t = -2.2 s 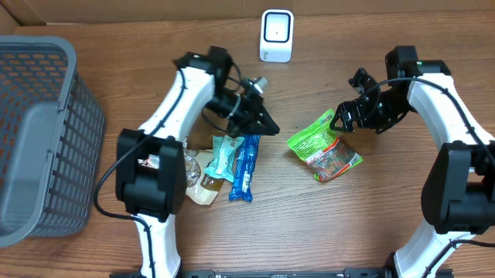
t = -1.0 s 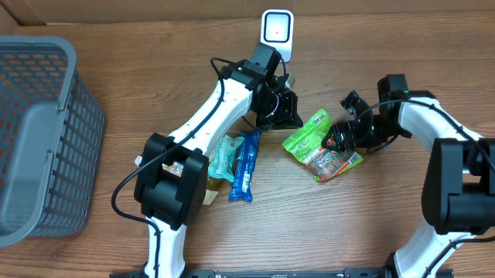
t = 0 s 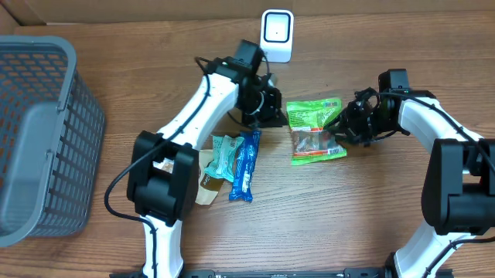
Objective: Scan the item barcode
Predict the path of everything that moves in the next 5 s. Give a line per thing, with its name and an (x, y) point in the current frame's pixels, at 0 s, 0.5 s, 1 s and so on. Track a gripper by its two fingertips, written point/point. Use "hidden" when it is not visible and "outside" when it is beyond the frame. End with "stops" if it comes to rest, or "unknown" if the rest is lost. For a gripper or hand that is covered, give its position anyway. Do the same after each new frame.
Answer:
green snack bag: (316, 131) (316, 133) (312, 140) (329, 120) (348, 71) (338, 44) (343, 42) (348, 39) (342, 35) (290, 26) (278, 17)
robot's left gripper: (283, 122)/(283, 122) (281, 123)/(281, 123) (281, 124)/(281, 124) (279, 124)/(279, 124) (243, 115)/(243, 115) (181, 75)/(181, 75) (180, 81)/(180, 80) (180, 81)/(181, 81) (174, 83)/(184, 78) (159, 90)/(197, 71) (159, 90)/(197, 71)
robot's right gripper: (324, 129)/(330, 136) (315, 119)/(342, 124) (314, 139)/(315, 139) (336, 115)/(336, 115) (356, 68)/(356, 68) (343, 42)/(343, 42) (359, 81)/(359, 81) (356, 56)/(356, 57) (328, 31)/(328, 31) (283, 25)/(283, 25) (284, 21)/(284, 21)

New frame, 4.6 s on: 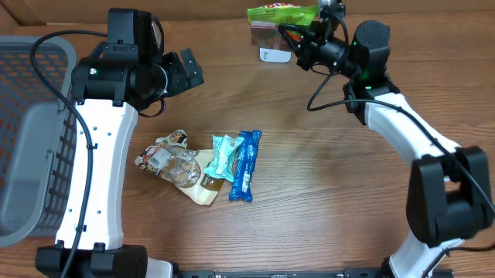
green snack bag: (280, 25) (277, 16) (274, 6) (270, 1) (265, 3) (263, 3) (261, 3) (273, 2) (338, 3) (387, 30) (418, 82)
robot's right gripper: (281, 27)/(281, 27) (286, 16)/(286, 16) outside outside outside (256, 7)/(257, 7) (260, 9)/(260, 9) outside outside (440, 19)/(440, 19) (424, 79)/(424, 79)

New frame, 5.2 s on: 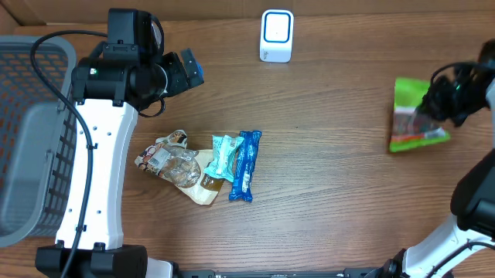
green snack bag: (418, 115) (410, 138) stops
long blue cookie pack: (245, 166) (245, 166) (245, 166) (245, 166) (245, 166) (245, 169) (243, 178) (244, 177) (285, 118) (281, 57) (293, 73)
robot's right gripper: (418, 111)/(418, 111) (429, 122)/(438, 132) (392, 53)/(410, 73) (267, 109)/(288, 114) (247, 131)/(269, 137) (248, 138)/(262, 143) (244, 153)/(258, 160) (253, 154)/(254, 154) (295, 94)/(295, 95) (299, 31)/(299, 33) (316, 52)/(316, 54)

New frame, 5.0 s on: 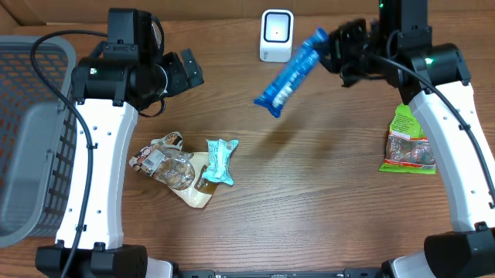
long blue cookie pack: (293, 73) (320, 74) (319, 63) (289, 60) (263, 26) (252, 4) (275, 2) (282, 1) (280, 1) (278, 2) (276, 4)
robot's right gripper: (316, 52)/(316, 54) (349, 56)/(349, 58) (316, 49)/(318, 50) (280, 40)/(281, 39) outside outside outside outside outside outside outside

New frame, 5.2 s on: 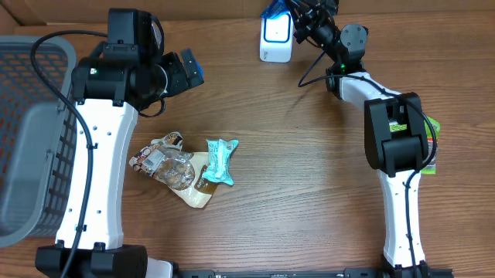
long blue cookie pack: (276, 5) (277, 7) (274, 8) (272, 9) (307, 13) (368, 18) (429, 24) (437, 52) (432, 85) (428, 119) (419, 131)
robot's right gripper: outside (286, 0)/outside (280, 10)/(281, 9) (283, 3)/(284, 1) outside outside (458, 10)/(458, 11) outside (421, 72)/(421, 73) (428, 100)/(428, 101) (401, 87)/(423, 100)

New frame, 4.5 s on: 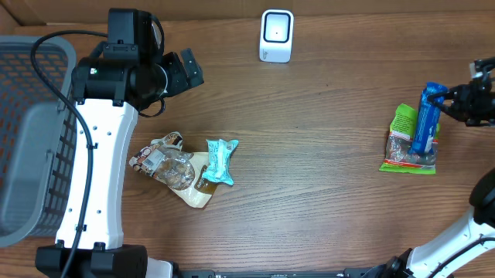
long blue cookie pack: (428, 119) (419, 131) (412, 141) stops
small teal packet: (220, 161) (220, 161) (220, 161) (220, 161) (220, 161) (220, 162) (230, 164) (246, 161) (249, 160) (253, 163) (261, 167)
robot's right gripper: (428, 100)/(428, 101) (401, 87)/(423, 100) (337, 70)/(376, 70) (258, 89)/(287, 84) (230, 120)/(253, 122) (217, 149)/(237, 151) (227, 172)/(234, 172) (263, 151)/(276, 142) (251, 137)/(252, 137) (247, 159)/(247, 159) (264, 164)/(264, 164)

